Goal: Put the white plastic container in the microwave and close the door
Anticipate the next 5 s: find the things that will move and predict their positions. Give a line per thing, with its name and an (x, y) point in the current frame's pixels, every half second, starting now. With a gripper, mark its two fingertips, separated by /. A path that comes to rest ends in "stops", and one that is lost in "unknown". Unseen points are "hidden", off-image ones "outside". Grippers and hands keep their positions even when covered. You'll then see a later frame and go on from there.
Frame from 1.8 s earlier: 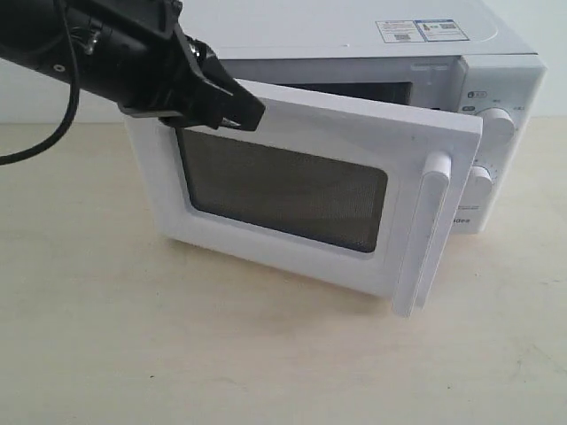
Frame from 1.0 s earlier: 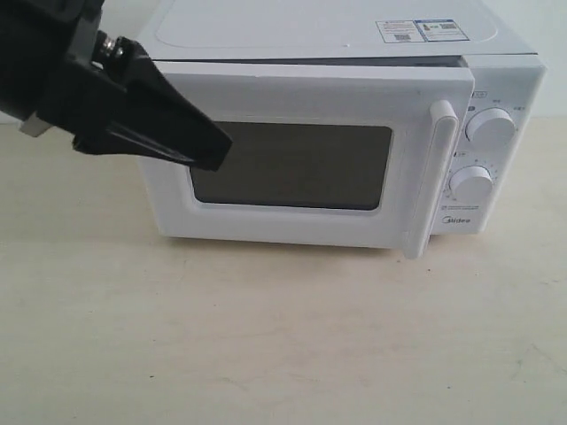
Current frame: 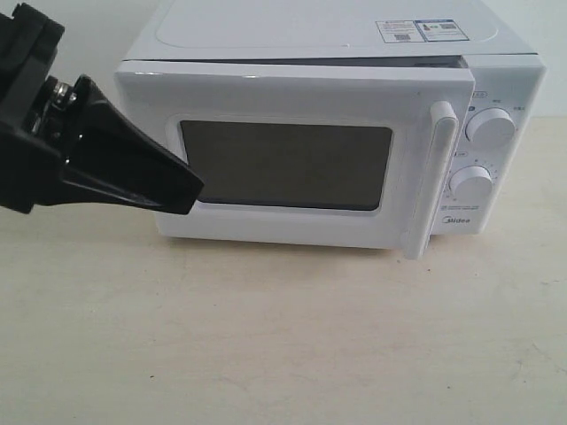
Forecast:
robot's left gripper: (212, 194)/(214, 196) (212, 194)/(214, 196) (206, 161)/(209, 163) (202, 164)/(204, 166) (198, 166)/(200, 168) (196, 167)/(199, 169) (196, 162)/(199, 164) (200, 158)/(203, 160) (200, 158)/(203, 160) (201, 149)/(204, 151) (203, 139)/(206, 140)
robot's right gripper: outside outside (411, 59)/(411, 59) (402, 92)/(403, 92) (396, 99)/(396, 99) (409, 64)/(409, 64) (417, 28)/(417, 28) (439, 132)/(439, 132) (436, 181)/(436, 181) (510, 148)/(510, 148) outside

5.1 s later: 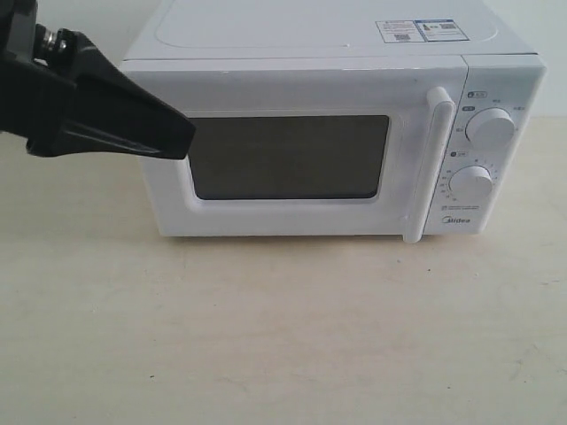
robot's left gripper: (203, 139)/(206, 140) (203, 138)/(206, 140) (203, 136)/(206, 137) (203, 136)/(206, 137) (203, 136)/(206, 137) outside outside outside outside outside outside

